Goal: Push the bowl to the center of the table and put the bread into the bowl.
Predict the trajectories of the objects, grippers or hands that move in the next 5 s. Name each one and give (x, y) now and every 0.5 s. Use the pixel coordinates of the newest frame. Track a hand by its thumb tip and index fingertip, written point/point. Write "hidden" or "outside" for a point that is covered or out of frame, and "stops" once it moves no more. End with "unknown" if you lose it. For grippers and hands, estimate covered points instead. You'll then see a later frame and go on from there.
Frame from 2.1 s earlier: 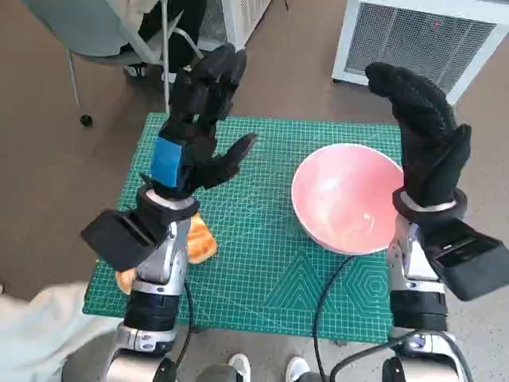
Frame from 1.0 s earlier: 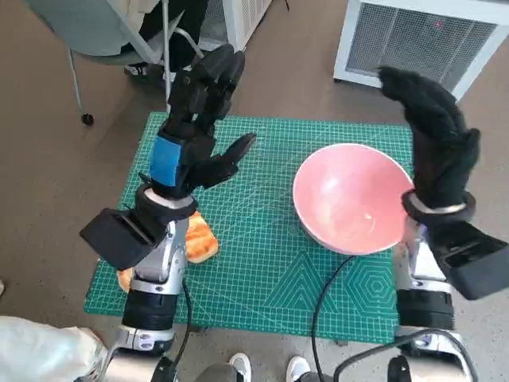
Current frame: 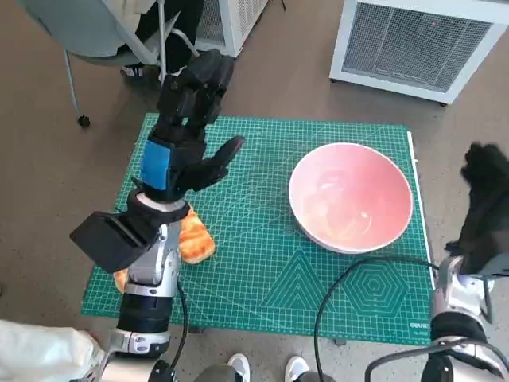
pink bowl: (352, 199) (352, 199) (348, 197) (332, 196) (316, 194) (300, 192) stops
left robot hand: (242, 138)/(230, 58) (241, 138)/(228, 58) (236, 138)/(223, 59) (227, 144)/(215, 66) (219, 151)/(207, 73) (210, 158)/(199, 80) (179, 188)/(198, 125) (171, 220)/(208, 172) (171, 233)/(213, 193) (174, 238)/(215, 207) (177, 243)/(216, 220)
right robot hand: (506, 170)/(476, 146) (476, 177)/(433, 166) (433, 167)/(399, 162) (420, 156)/(386, 152) (407, 144)/(373, 142) (394, 133)/(360, 133) (451, 115)/(386, 94) (480, 120)/(382, 68) (480, 137)/(381, 79) (475, 139)/(379, 82) (469, 142)/(378, 85)

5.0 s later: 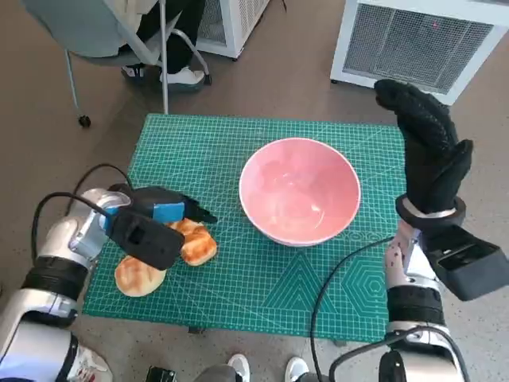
long striped bread roll: (192, 235) (195, 243) (205, 208) (229, 157) (276, 165) (287, 184) (304, 181) (296, 194) stops
left robot hand: (177, 243)/(216, 220) (179, 249)/(220, 233) (186, 218)/(227, 195) (208, 171)/(251, 139) (259, 178)/(302, 153) (268, 193)/(315, 161) (266, 189)/(320, 137) (203, 187)/(254, 118) (130, 232)/(175, 162) (132, 255)/(176, 189) (135, 278)/(176, 217)
right robot hand: (469, 142)/(378, 85) (467, 146)/(377, 90) (465, 146)/(376, 91) (469, 146)/(379, 91) (471, 147)/(379, 92) (473, 151)/(382, 94) (474, 152)/(384, 95) (473, 150)/(383, 92) (465, 150)/(375, 95) (461, 148)/(370, 95) (457, 146)/(365, 95)

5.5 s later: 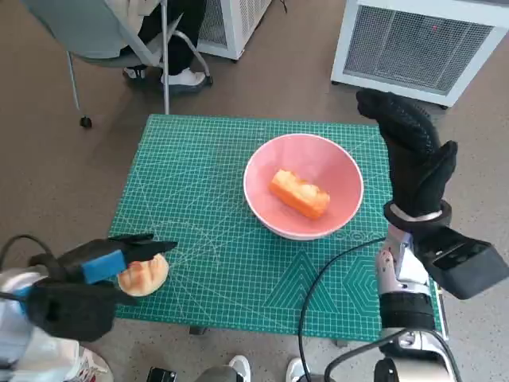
round bread bun: (141, 273) (142, 264) (142, 218) (158, 157) (244, 140) (274, 166) (286, 206) (289, 212) stops
left robot hand: (138, 302)/(177, 244) (146, 288)/(174, 249) (152, 243)/(173, 210) (173, 186)/(191, 151) (252, 168)/(279, 140) (278, 180)/(312, 146) (288, 200)/(330, 150) (300, 179)/(317, 98) (294, 158)/(293, 63) (277, 143)/(269, 47) (259, 129)/(245, 31)
right robot hand: (453, 143)/(360, 95) (455, 144)/(361, 96) (455, 145)/(362, 97) (454, 145)/(362, 96) (457, 142)/(364, 93) (464, 144)/(371, 93) (475, 147)/(381, 93) (481, 139)/(385, 85) (482, 128)/(385, 74) (481, 118)/(382, 63) (480, 107)/(379, 52)

